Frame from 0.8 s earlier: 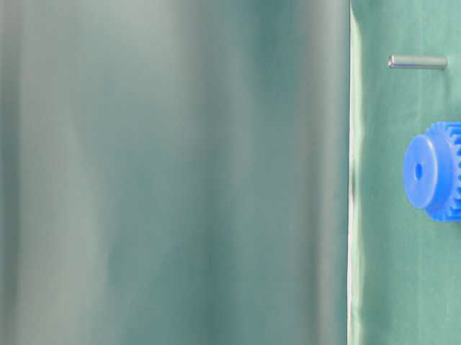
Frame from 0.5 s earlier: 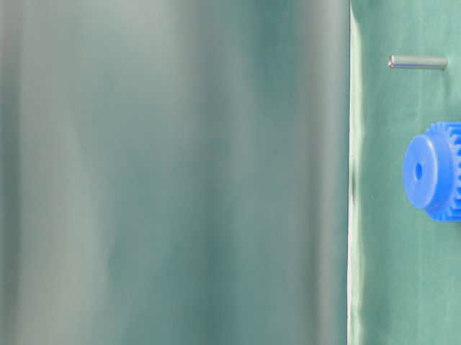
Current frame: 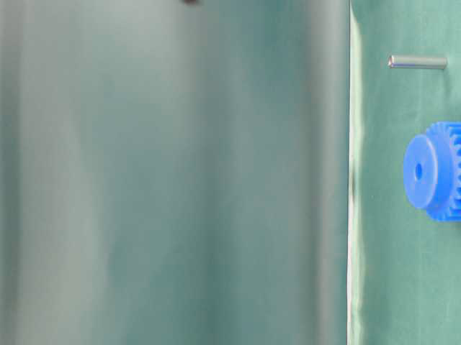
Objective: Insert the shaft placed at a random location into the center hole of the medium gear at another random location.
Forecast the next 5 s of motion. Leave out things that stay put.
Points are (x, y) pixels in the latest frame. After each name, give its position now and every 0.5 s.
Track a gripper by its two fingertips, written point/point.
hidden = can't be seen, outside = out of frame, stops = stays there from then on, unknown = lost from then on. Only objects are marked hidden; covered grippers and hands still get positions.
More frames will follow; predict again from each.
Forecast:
silver metal shaft: (418, 63) (418, 63) (418, 63) (418, 63) (395, 64) (340, 68) (334, 67) (346, 97) (355, 147) (360, 168) (373, 173)
black robot gripper: outside outside (393, 60)/(370, 57) (400, 68)/(383, 65) (372, 69)/(366, 68) (317, 73)/(312, 71) (311, 73)/(307, 72) (321, 103)/(317, 101) (327, 153)/(323, 151) (332, 176)/(328, 173) (343, 181)/(339, 178)

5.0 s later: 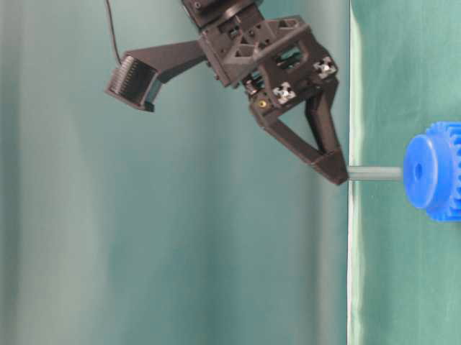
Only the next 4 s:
silver metal shaft: (372, 173) (416, 173) (432, 172) (438, 172) stops
black robot gripper: (342, 181)/(338, 178) (388, 184)/(381, 180) (407, 181)/(400, 178) (415, 180)/(407, 178) (417, 186)/(397, 178) (362, 189)/(344, 180) (291, 179)/(284, 171) (279, 133)/(272, 130) (271, 98)/(264, 98)

